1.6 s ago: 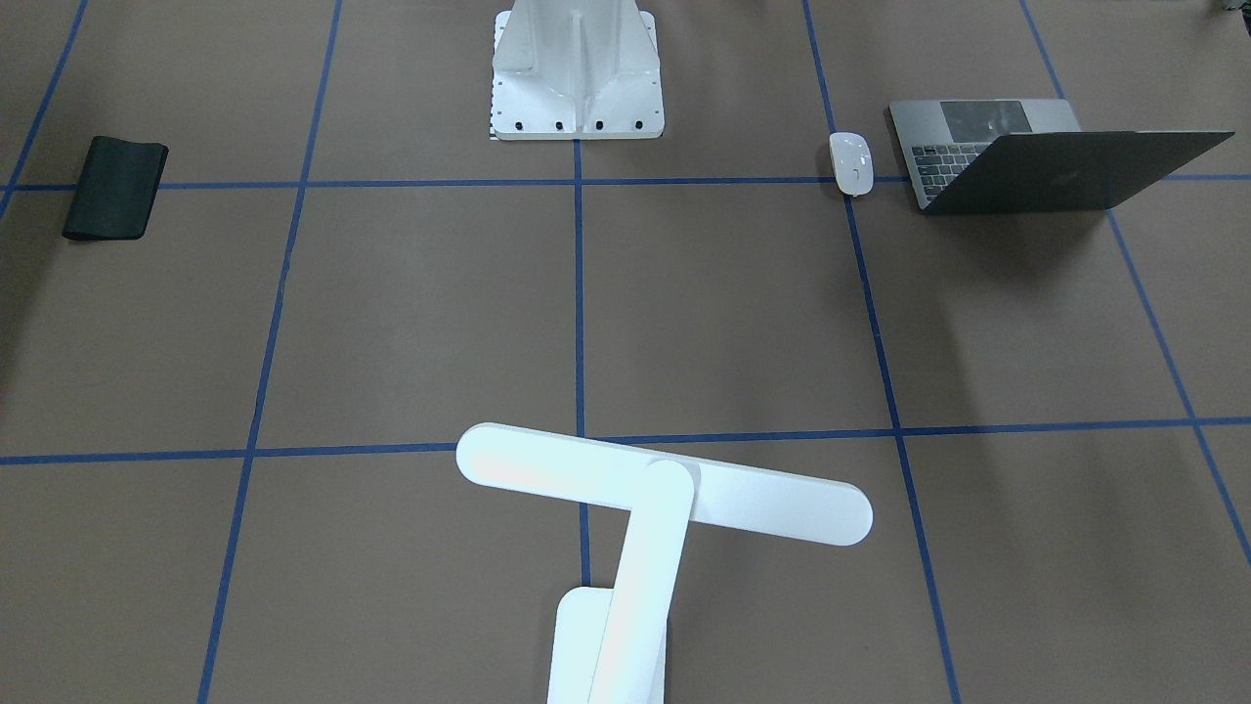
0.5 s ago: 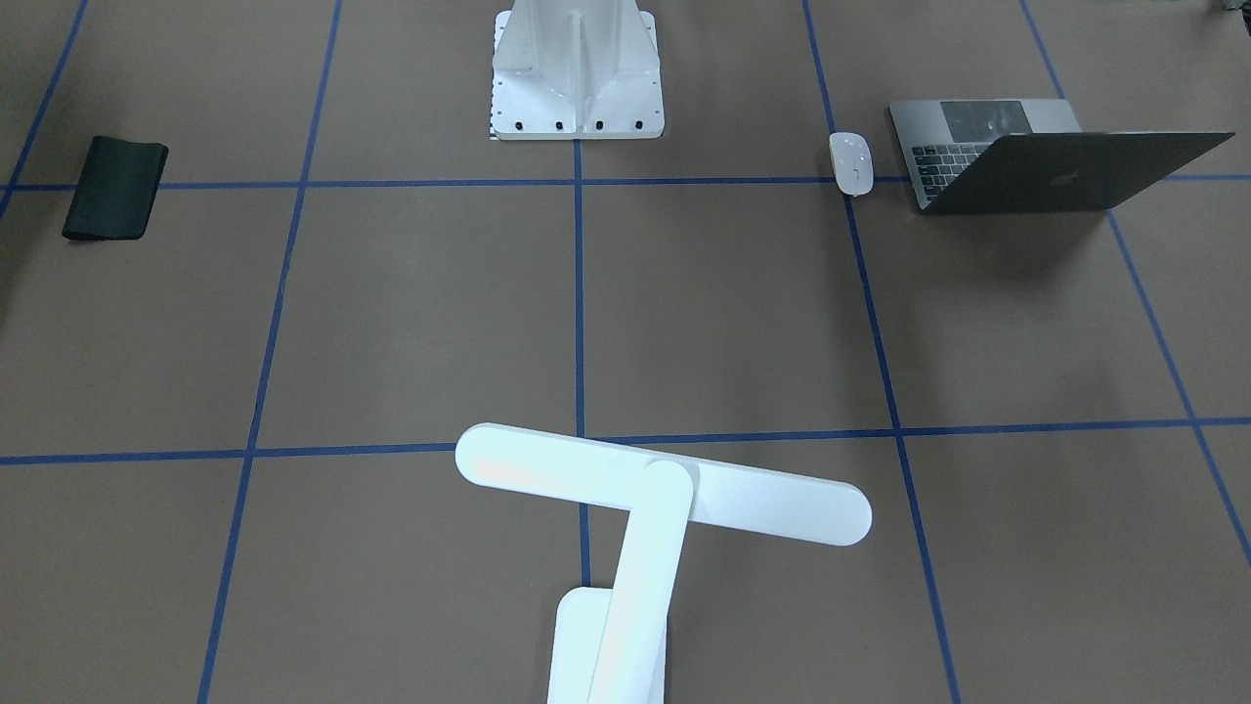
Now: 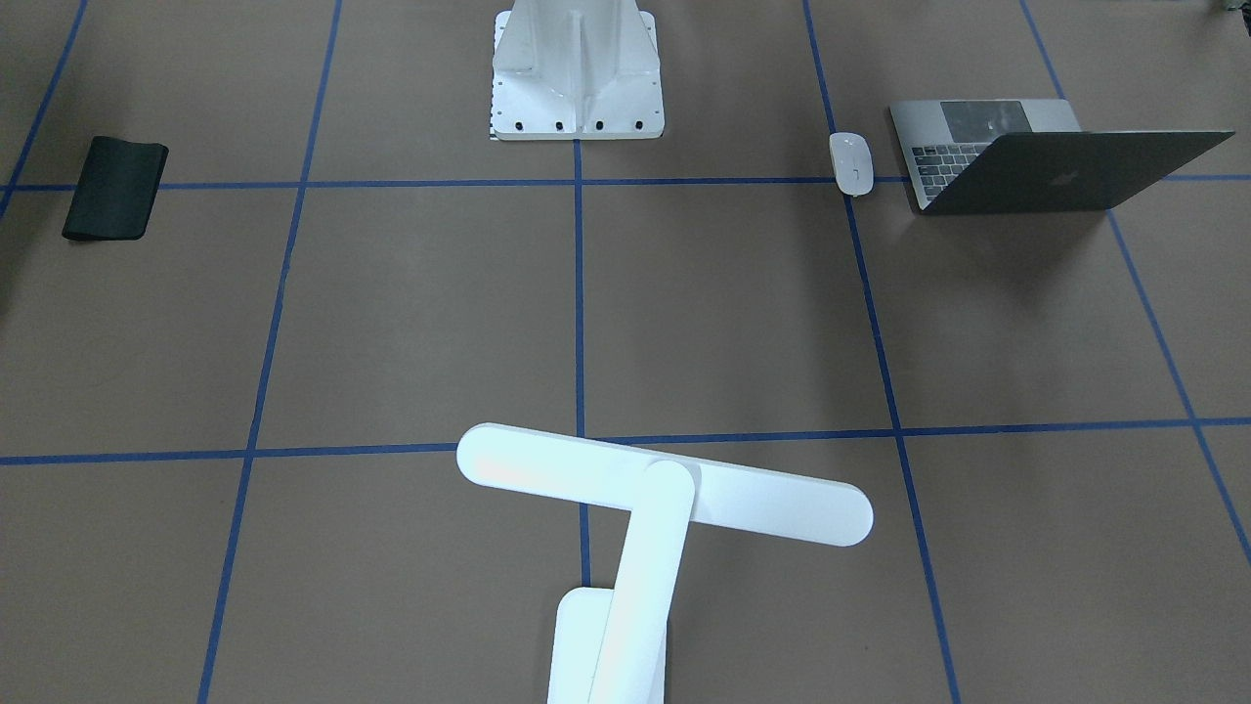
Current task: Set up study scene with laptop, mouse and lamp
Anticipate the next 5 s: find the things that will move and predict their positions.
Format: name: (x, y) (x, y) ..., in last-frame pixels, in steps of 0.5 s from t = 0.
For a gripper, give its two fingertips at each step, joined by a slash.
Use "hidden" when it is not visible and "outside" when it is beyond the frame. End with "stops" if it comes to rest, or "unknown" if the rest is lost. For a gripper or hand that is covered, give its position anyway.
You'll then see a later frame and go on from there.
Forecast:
grey laptop: (1036, 158) (1036, 158) (1036, 158) (1036, 158) (1036, 158) (1036, 158) (1039, 171) (1041, 186) (1041, 203) (1026, 229) (999, 256)
robot's left gripper: outside (1227, 103)/(1229, 150) (1172, 105)/(1177, 159) (1133, 108)/(1132, 166) (1108, 115)/(1098, 171) (1095, 138)/(1092, 164) (1087, 156)/(1086, 160) (1072, 157)/(1071, 161) (1069, 181)/(1069, 185) (1065, 211)/(1064, 215) (1040, 227)/(1040, 232)

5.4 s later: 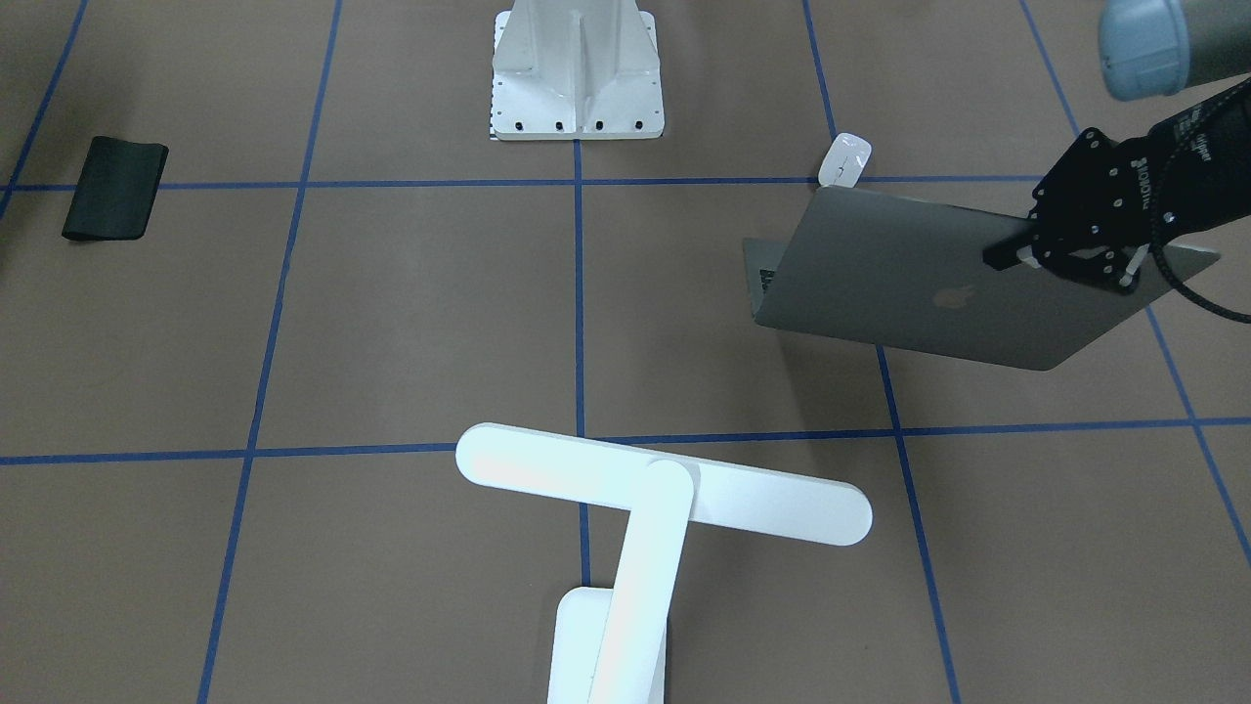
grey laptop: (958, 278) (876, 333) (794, 389) (761, 421) (736, 449) (723, 461) stops
robot's left gripper: (987, 256)/(988, 262) (883, 314)/(884, 319) (798, 374)/(799, 379) (775, 433)/(775, 438) (737, 465)/(737, 470) (723, 476)/(723, 481) (735, 458)/(734, 489) (830, 390)/(827, 456) (1013, 370)/(1011, 422) (1149, 352)/(1135, 380) (1180, 339)/(1154, 353)

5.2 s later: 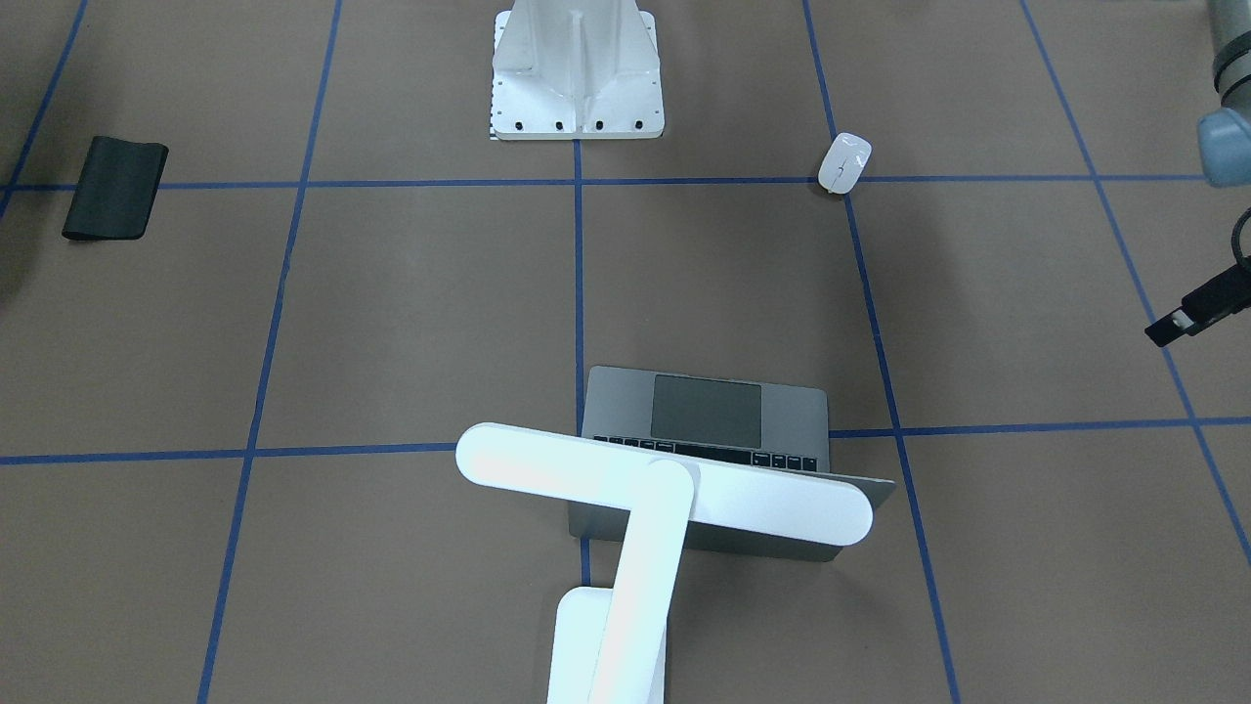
black mouse pad: (115, 188) (115, 188) (115, 188) (115, 188) (115, 188) (132, 188) (145, 196) (170, 228) (210, 278) (250, 327) (308, 338)
robot's left gripper: (1182, 331)/(1152, 341) (1183, 300)/(1148, 298) (1185, 288)/(1149, 283) stops
robot's right gripper: outside (19, 193)/outside (65, 185)/(27, 195) (100, 187)/(59, 200) (110, 191)/(68, 200) (109, 196)/(94, 199) (110, 198)/(109, 199) (110, 207)/(109, 208) (121, 261)/(120, 261) (221, 305)/(220, 305) (318, 310)/(316, 310)

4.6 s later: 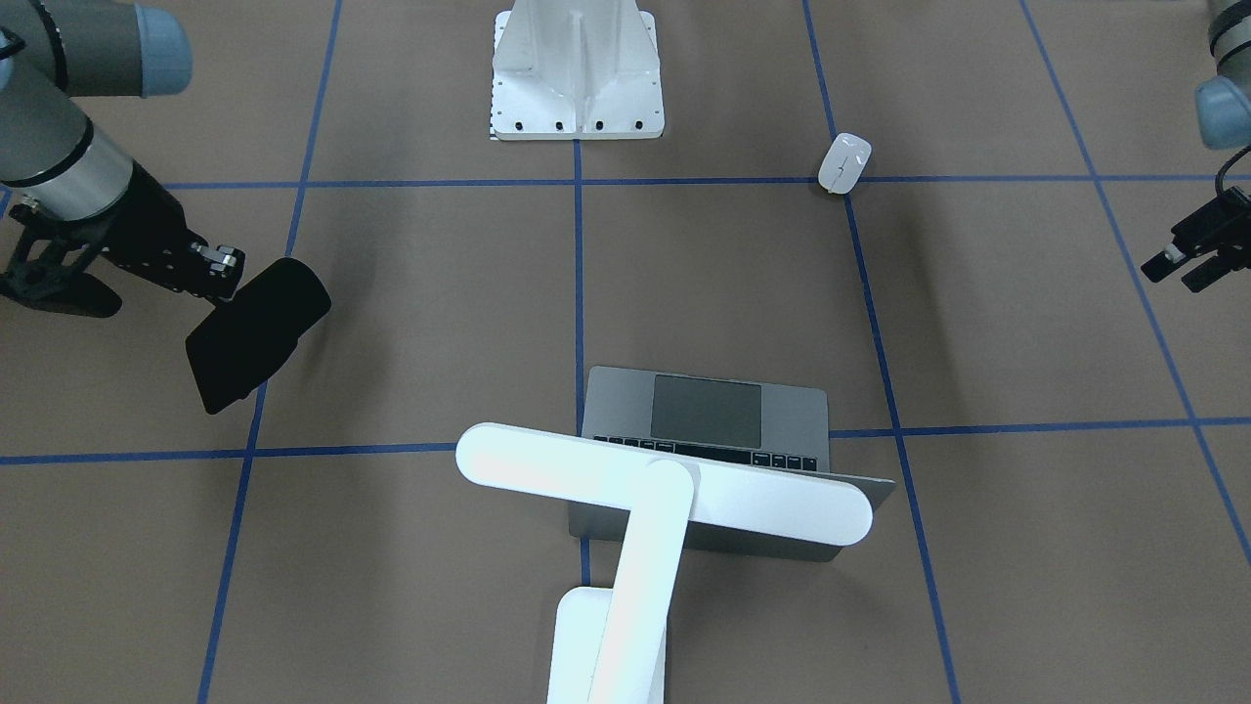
black mouse pad: (256, 334) (317, 339) (378, 343) (430, 362) (460, 413) stops
robot's left gripper: (1187, 288)/(1148, 278) (1188, 288)/(1149, 278) (1188, 288)/(1149, 277) (1188, 289)/(1149, 278) (1187, 289)/(1149, 282) (1153, 287)/(1116, 286) (1024, 272)/(979, 265) (966, 249)/(920, 237) (1012, 255)/(966, 249) (1042, 279)/(992, 276) (1013, 276)/(959, 268)
robot's right gripper: (236, 308)/(234, 308) (331, 308)/(330, 308) (393, 304)/(392, 304) (411, 321)/(401, 319) (426, 331)/(346, 320) (371, 335)/(287, 326) (281, 310)/(196, 312) (203, 296)/(116, 306) (185, 294)/(98, 305) stops

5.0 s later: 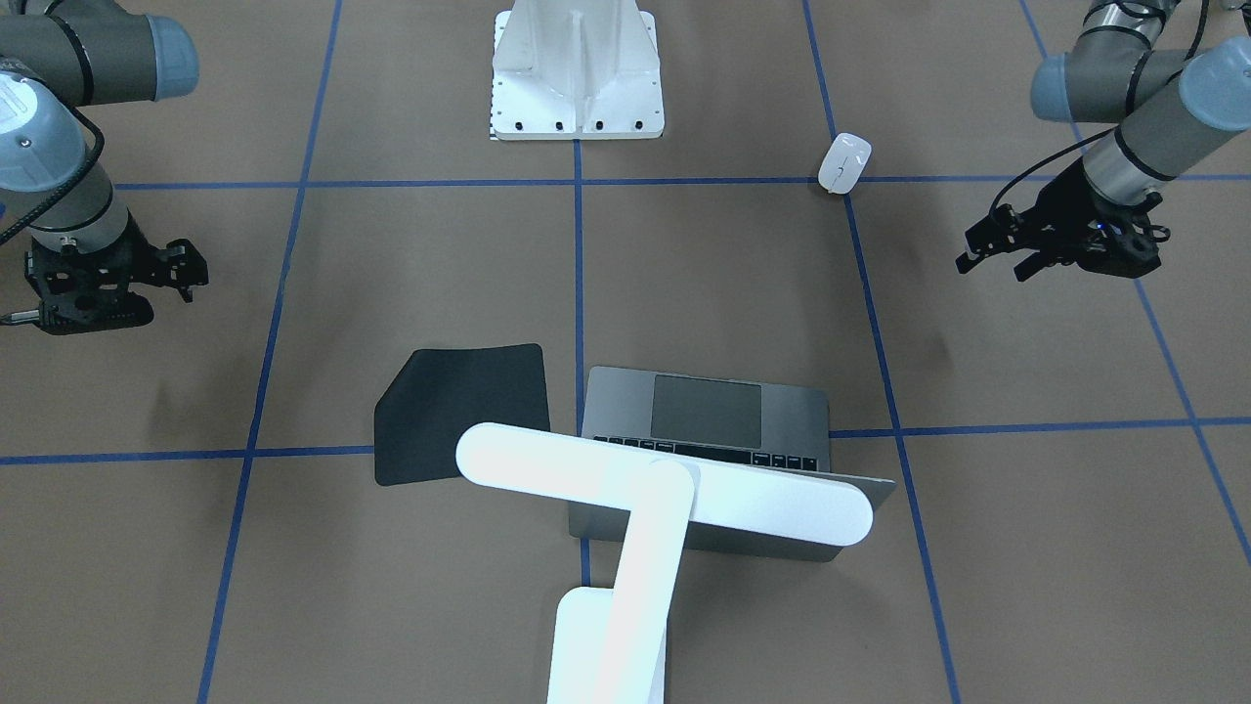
white mouse: (844, 162) (844, 162) (844, 162) (844, 162) (844, 162) (844, 162) (844, 162) (844, 162) (841, 163) (823, 164) (805, 165)
robot's left gripper: (1015, 277)/(961, 269) (994, 243)/(936, 237) (955, 232)/(895, 218) (954, 236)/(894, 211) (943, 219)/(883, 192) (894, 182)/(837, 159) (892, 170)/(835, 150) (877, 157)/(822, 139) (875, 165)/(822, 148) (865, 169)/(824, 156) (850, 168)/(815, 155)
robot's right gripper: (182, 295)/(94, 306) (176, 295)/(89, 308) (108, 299)/(18, 317) (52, 305)/outside (17, 310)/outside outside outside stops

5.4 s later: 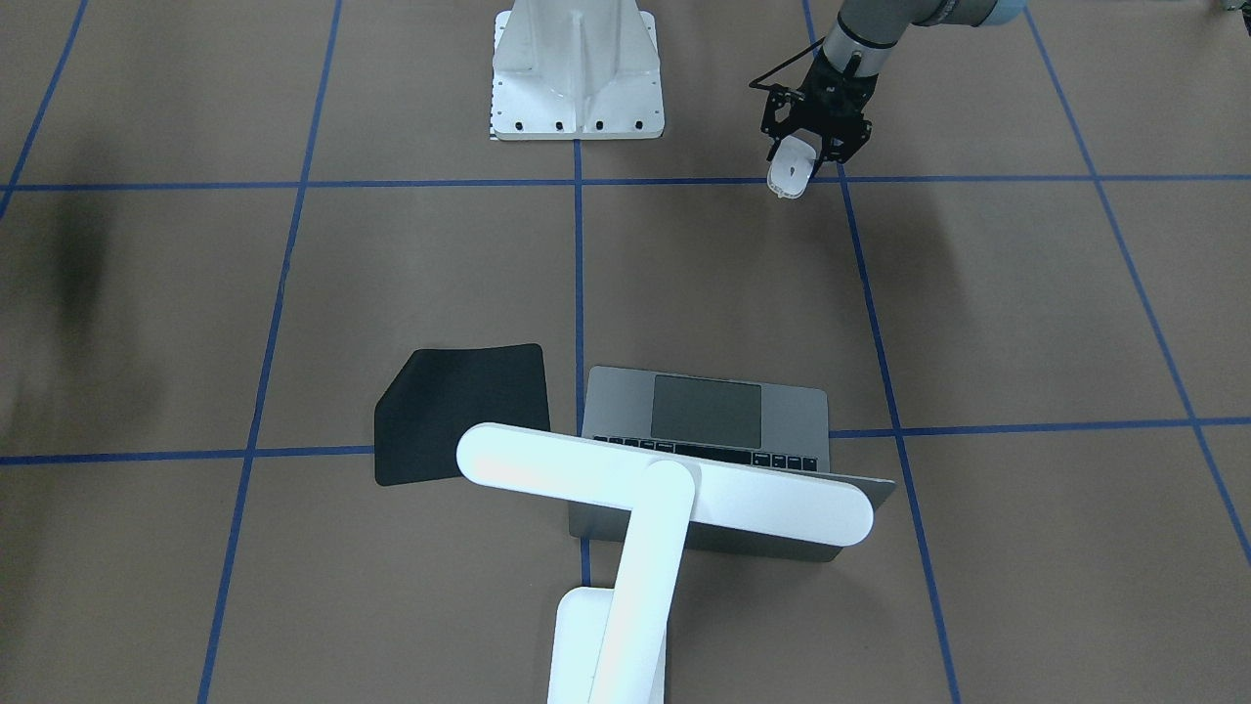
white mouse: (792, 166) (727, 186) (661, 209) (583, 253) (542, 311) (501, 369) (475, 407) stops
robot's left gripper: (808, 176)/(771, 161) (754, 195)/(714, 181) (682, 214)/(640, 203) (603, 256)/(558, 250) (528, 326)/(481, 323) (505, 374)/(456, 374) (521, 381)/(447, 380) (645, 342)/(571, 341) (825, 354)/(749, 352) (1047, 381)/(962, 375) outside/(1183, 362)

